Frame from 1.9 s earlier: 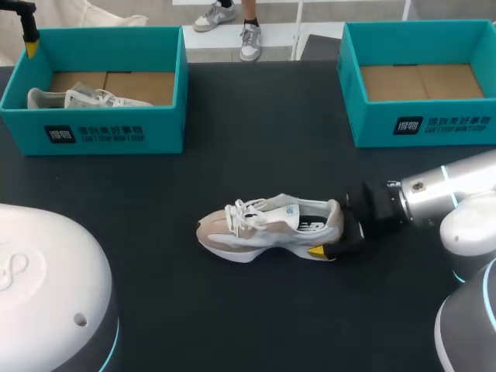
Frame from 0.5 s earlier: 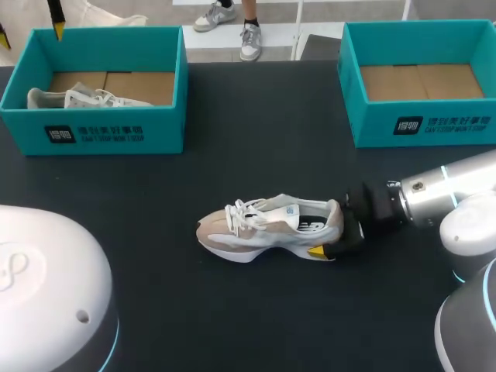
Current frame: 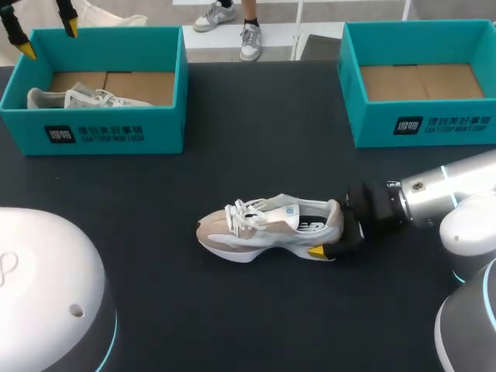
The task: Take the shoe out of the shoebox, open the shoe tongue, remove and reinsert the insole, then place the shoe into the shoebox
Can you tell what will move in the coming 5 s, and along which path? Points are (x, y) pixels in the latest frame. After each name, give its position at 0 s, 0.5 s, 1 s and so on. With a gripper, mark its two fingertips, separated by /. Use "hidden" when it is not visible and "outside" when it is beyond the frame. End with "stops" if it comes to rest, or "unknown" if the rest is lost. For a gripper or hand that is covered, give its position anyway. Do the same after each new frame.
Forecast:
robot's left gripper: (70, 42)/(34, 61) (113, 69)/(96, 94) (119, 78)/(123, 103) (119, 97)/(138, 117) (152, 131)/(189, 138) (158, 135)/(198, 135) (183, 166)/(227, 165) (218, 181)/(264, 180) (244, 201)/(290, 203) (258, 204)/(302, 208) (267, 209)/(307, 215)

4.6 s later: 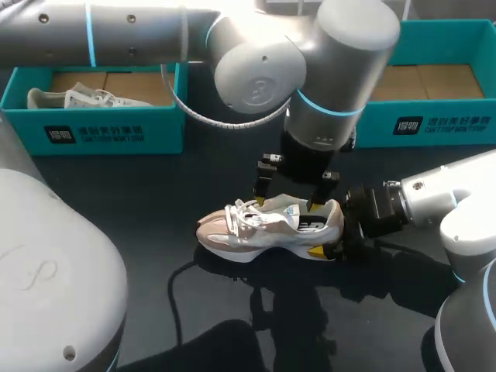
robot's left gripper: (262, 205)/(305, 210) (267, 210)/(307, 217) (261, 215)/(299, 223) (252, 215)/(287, 223) (253, 216)/(261, 218) (231, 214)/(233, 214) (213, 222)/(216, 223) (176, 226)/(207, 228) (174, 209)/(216, 219) (197, 170)/(235, 192) (249, 145)/(266, 167)

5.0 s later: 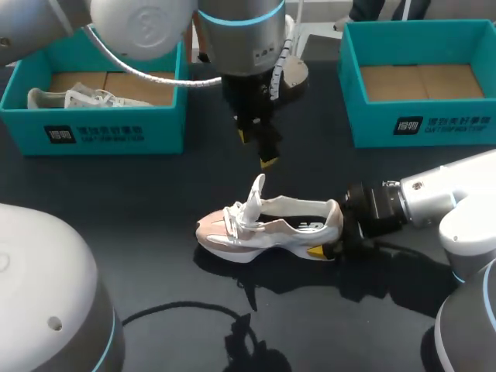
robot's left gripper: (249, 145)/(266, 167) (294, 173)/(294, 174) (292, 204)/(291, 204) (295, 201)/(294, 202) (298, 217)/(298, 217) (300, 227)/(300, 228) (295, 232)/(295, 232) (294, 236)/(292, 242) (294, 228)/(289, 247) (292, 240)/(291, 241) (286, 230)/(286, 231)

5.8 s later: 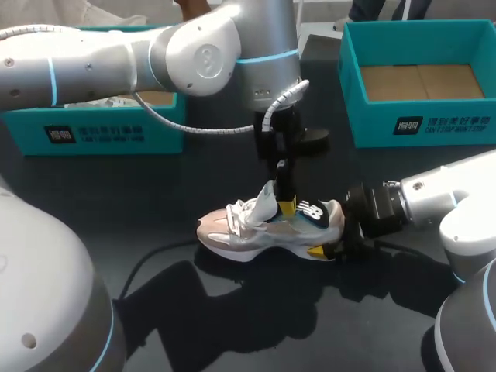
blue and black insole: (274, 216) (273, 212) (279, 213) (286, 213) (283, 213) stops
robot's left gripper: (290, 216)/(289, 216) (281, 209)/(281, 210) (292, 212)/(292, 213) (309, 209)/(306, 217) (303, 198)/(298, 231) (303, 196)/(297, 235) (303, 196)/(297, 235) (307, 190)/(303, 232) (307, 195)/(303, 237) stops

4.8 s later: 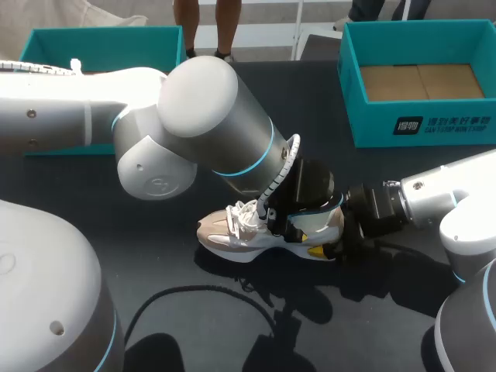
blue and black insole: (282, 213) (282, 213) (282, 213) (282, 213) (283, 212) (285, 205) (299, 194) (326, 167) (335, 138) (337, 115) (338, 116)
robot's left gripper: (307, 195)/(302, 238) (305, 190)/(308, 234) (301, 186)/(306, 228) (299, 192)/(306, 220) (304, 207)/(305, 210) (301, 198)/(302, 201) (315, 186)/(316, 189) (345, 153)/(345, 156) (368, 107)/(369, 110) (352, 95)/(351, 97) (355, 90)/(355, 91)

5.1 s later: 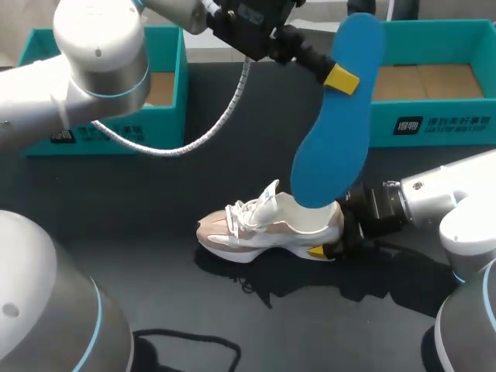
blue and black insole: (339, 116) (325, 129) (325, 137) (300, 151) (298, 156) stops
robot's left gripper: (355, 89)/(355, 90) (339, 91)/(339, 90) (340, 94)/(340, 93) (316, 105)/(316, 104) (310, 113)/(310, 112) stops
robot's right gripper: (308, 254)/(306, 224) (308, 254)/(306, 224) (308, 254)/(306, 224) (308, 254)/(306, 224) (308, 254)/(306, 224) (311, 248)/(308, 214) (321, 238)/(320, 204) (319, 226)/(323, 194) (318, 227)/(323, 192) (317, 226)/(322, 192) (309, 222)/(315, 188)

